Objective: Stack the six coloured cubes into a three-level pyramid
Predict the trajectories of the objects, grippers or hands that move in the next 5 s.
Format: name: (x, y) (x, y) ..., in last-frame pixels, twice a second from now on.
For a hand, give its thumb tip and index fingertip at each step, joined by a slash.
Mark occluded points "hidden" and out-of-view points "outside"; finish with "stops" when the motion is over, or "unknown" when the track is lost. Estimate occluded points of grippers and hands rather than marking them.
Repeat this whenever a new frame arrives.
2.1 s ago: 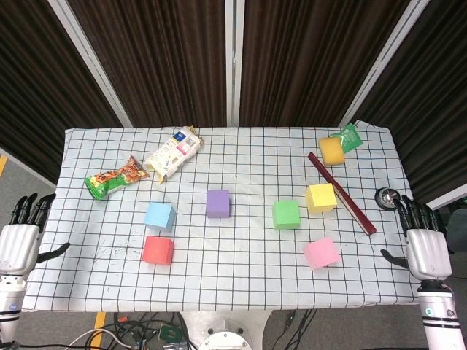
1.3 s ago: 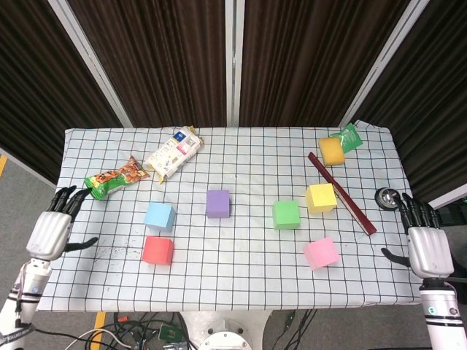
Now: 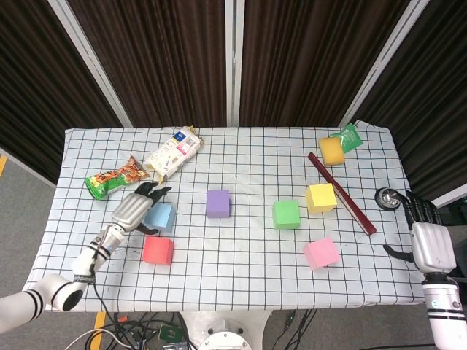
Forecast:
light blue cube: (160, 217) (162, 217) (172, 212) (183, 208) (191, 207) (196, 205) stops
left robot hand: (158, 231)/(171, 188) (161, 228)/(173, 187) (173, 223)/(182, 182) (185, 219)/(192, 179) (193, 218)/(202, 178) (198, 217)/(208, 177) (198, 215)/(207, 175) (199, 216)/(208, 176) stops
right robot hand: (383, 246)/(396, 193) (381, 246)/(394, 194) (382, 246)/(396, 194) (385, 245)/(399, 194) (387, 246)/(402, 195) (388, 246)/(404, 196) stops

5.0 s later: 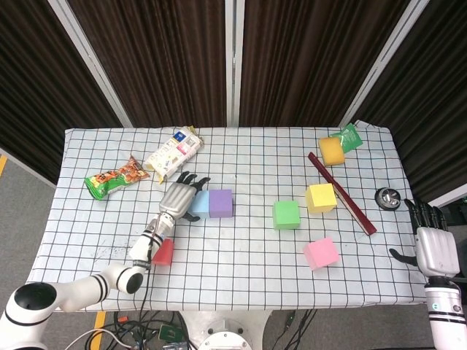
green cube: (286, 215) (286, 215) (286, 215) (286, 215) (286, 215) (286, 215) (286, 215) (286, 215) (284, 213) (272, 206) (255, 200)
left robot hand: (200, 218)/(210, 179) (202, 216)/(211, 177) (203, 217)/(213, 177) (200, 216)/(210, 176) (172, 215)/(178, 172) (121, 214)/(118, 167) (95, 229)/(85, 182) (90, 233)/(79, 186) (88, 235)/(76, 188) stops
right robot hand: (390, 249)/(405, 199) (388, 249)/(403, 199) (390, 250)/(405, 200) (389, 249)/(403, 199) (376, 241)/(381, 190) (346, 228)/(338, 178) (315, 226)/(295, 182) (301, 230)/(284, 188) (291, 226)/(279, 182) (278, 218)/(267, 173) (261, 212)/(250, 168)

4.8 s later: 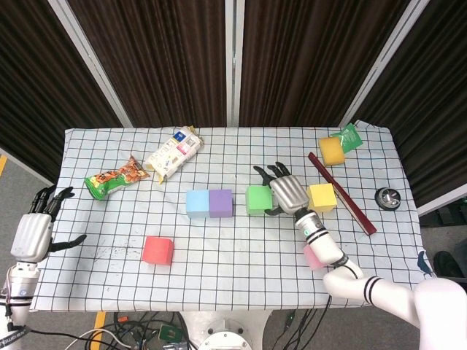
green cube: (259, 200) (250, 201) (245, 202) (245, 202) (244, 203) stops
left robot hand: (86, 235)/(73, 187) (87, 237)/(73, 188) (88, 237)/(74, 188) (89, 236)/(74, 188) (90, 236)/(75, 188) (90, 236)/(75, 188) (90, 237)/(75, 188) (89, 236)/(74, 188) (89, 236)/(73, 189) (89, 237)/(74, 190) (100, 248)/(91, 199)
right robot hand: (265, 211)/(254, 167) (255, 212)/(244, 169) (251, 213)/(240, 170) (249, 213)/(239, 169) (249, 214)/(238, 170) (248, 214)/(237, 171) (247, 214)/(237, 171) (245, 214)/(235, 171) (246, 217)/(235, 174) (252, 214)/(241, 169) (271, 202)/(267, 151)

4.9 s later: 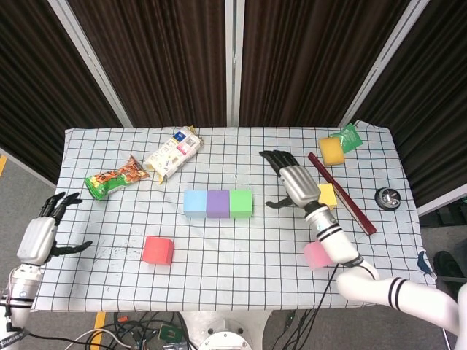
red cube: (158, 250) (158, 250) (158, 250) (158, 247) (165, 220) (187, 202) (199, 198) stops
left robot hand: (92, 242)/(79, 193) (132, 271)/(137, 222) (146, 268)/(150, 221) (154, 261)/(153, 227) (164, 234)/(159, 206) (185, 214)/(181, 186) (197, 209)/(194, 182) (198, 206)/(197, 179) (164, 211)/(162, 172) (115, 231)/(109, 182) (97, 252)/(90, 203)
right robot hand: (266, 203)/(259, 153) (295, 195)/(297, 141) (301, 195)/(305, 142) (308, 195)/(313, 142) (317, 191)/(327, 138) (325, 188)/(338, 135) (330, 189)/(344, 135) (331, 189)/(345, 137) (312, 192)/(319, 139) (264, 205)/(254, 153) (221, 214)/(202, 168)

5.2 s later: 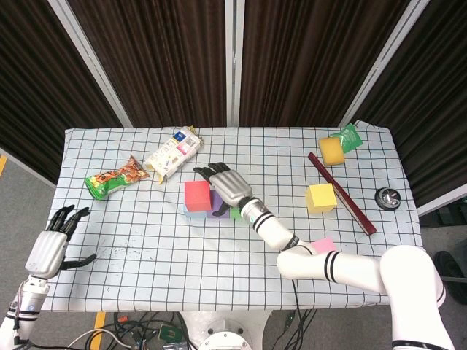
left robot hand: (96, 256)/(89, 208) (95, 254)/(86, 205) (97, 253)/(89, 205) (100, 253)/(92, 205) (103, 255)/(96, 207) stops
right robot hand: (212, 214)/(193, 169) (204, 210)/(187, 164) (201, 209)/(187, 163) (200, 207)/(187, 160) (206, 205)/(195, 157) (208, 207)/(196, 160) stops

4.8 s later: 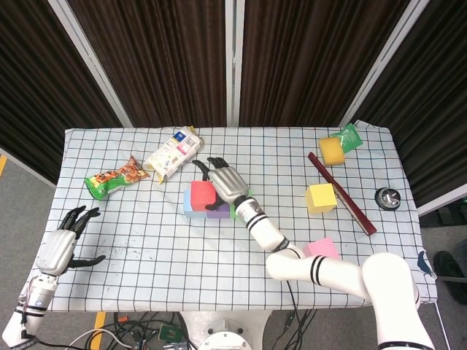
right robot hand: (205, 207)/(192, 161) (206, 206)/(193, 160) (205, 207)/(192, 161) (204, 208)/(191, 162) (205, 207)/(192, 161) (205, 207)/(193, 161) (206, 207)/(194, 160) (205, 207)/(194, 161) (206, 208)/(193, 162) (209, 210)/(195, 163) (220, 206)/(205, 157)

